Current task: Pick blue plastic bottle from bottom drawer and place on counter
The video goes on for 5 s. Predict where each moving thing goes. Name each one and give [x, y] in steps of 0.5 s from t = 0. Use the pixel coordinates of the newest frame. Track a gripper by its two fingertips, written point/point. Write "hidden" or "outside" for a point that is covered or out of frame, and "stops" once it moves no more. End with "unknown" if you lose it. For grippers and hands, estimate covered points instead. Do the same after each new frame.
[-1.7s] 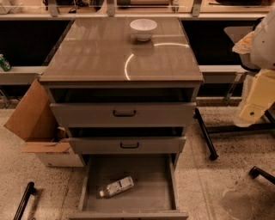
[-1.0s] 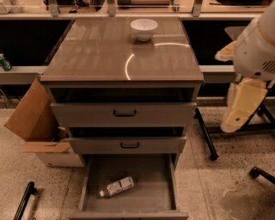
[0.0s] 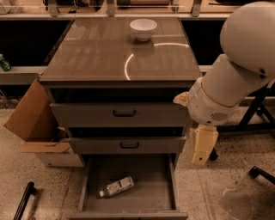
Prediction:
robot gripper with yellow fingers: [174, 101]/[198, 162] [166, 105]/[185, 167] [151, 116]/[166, 173] [135, 128]/[147, 181] [130, 136]/[141, 187] [126, 145]/[138, 192] [122, 154]/[133, 197] [120, 159]/[130, 200] [122, 160]/[132, 199] [120, 163]/[131, 200] [118, 165]/[129, 201]

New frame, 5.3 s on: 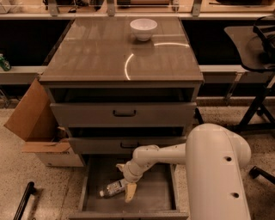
clear plastic bottle with white cap: [118, 187] [118, 187] [118, 187] [118, 187] [118, 187] [118, 187] [118, 187] [119, 191] [120, 191] [125, 185] [128, 185]
robot gripper with yellow fingers: [116, 165]/[128, 202] [114, 166]/[126, 201] [111, 167]/[123, 200] [108, 169]/[121, 200] [107, 171]/[120, 202] [109, 174]/[120, 203] [112, 177]/[120, 203] [114, 183]/[119, 199] [115, 183]/[120, 198] [120, 178]/[126, 193] [124, 178]/[130, 193]

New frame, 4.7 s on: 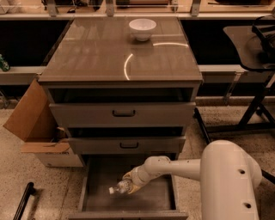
clear plastic bottle with white cap: [128, 185] [129, 185] [131, 185] [135, 183] [140, 178] [145, 171] [150, 164] [157, 153] [161, 140] [164, 128] [163, 118]
robot gripper with yellow fingers: [123, 177]/[129, 193] [124, 178]/[130, 194] [126, 177]/[133, 193] [130, 175]/[139, 193] [134, 169]/[144, 188] [139, 162]/[148, 180] [143, 154]/[153, 173] [148, 143]/[161, 163] [152, 131]/[165, 151] [153, 118]/[168, 140] [153, 109]/[167, 130]

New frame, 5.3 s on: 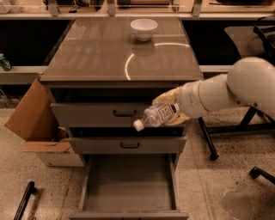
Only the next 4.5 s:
clear plastic bottle with white cap: [163, 112] [159, 87] [155, 70] [152, 61] [150, 54] [151, 50] [150, 47] stops
robot gripper with yellow fingers: [153, 102]/[166, 124] [150, 76]/[161, 99] [147, 59]/[154, 82] [145, 50]/[152, 72] [144, 43]/[149, 64] [145, 40]/[149, 60] [146, 37]/[149, 57] [149, 26]/[150, 67] [154, 17]/[154, 70] [156, 14]/[157, 70]

